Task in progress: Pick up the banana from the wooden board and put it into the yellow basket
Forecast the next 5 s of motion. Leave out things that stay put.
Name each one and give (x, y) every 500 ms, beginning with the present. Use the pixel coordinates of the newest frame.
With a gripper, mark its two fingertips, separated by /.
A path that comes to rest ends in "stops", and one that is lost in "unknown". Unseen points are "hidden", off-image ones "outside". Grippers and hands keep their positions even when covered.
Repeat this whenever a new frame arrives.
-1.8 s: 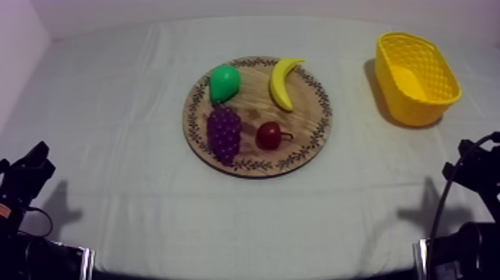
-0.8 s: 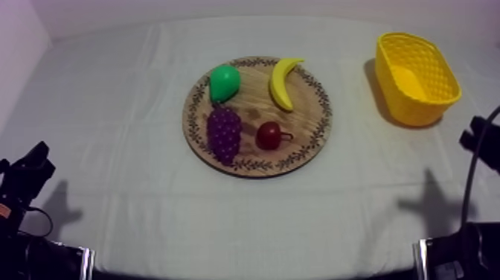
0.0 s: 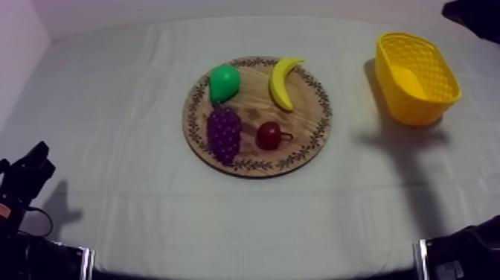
yellow banana: (280, 83) (280, 83) (280, 83) (280, 83) (280, 83) (280, 83) (280, 83) (280, 83) (280, 83) (280, 83) (292, 66)
robot's right gripper: (447, 11)/(447, 12) (384, 13)/(384, 14) (332, 27)/(334, 28) (298, 36)/(344, 43) (297, 40)/(345, 46) (283, 61)/(327, 63) (270, 78)/(311, 78) (262, 84)/(300, 83) (263, 80)/(290, 80) (264, 87)/(283, 85) (271, 82)/(287, 81)

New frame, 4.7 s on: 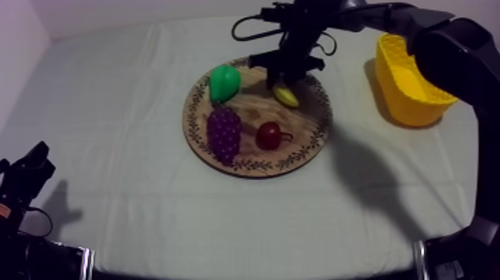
yellow banana: (280, 84) (300, 55) (320, 26) (384, 36) (421, 47) (418, 61) (409, 80) stops
robot's right gripper: (267, 87)/(283, 86) (274, 72)/(289, 72) (306, 23)/(323, 26) (378, 18)/(393, 24) (414, 51)/(429, 58) (411, 68)/(425, 74) (408, 61)/(428, 70) (429, 62)/(432, 64) (442, 73)/(443, 74) (456, 116)/(457, 116) (453, 144)/(453, 144)

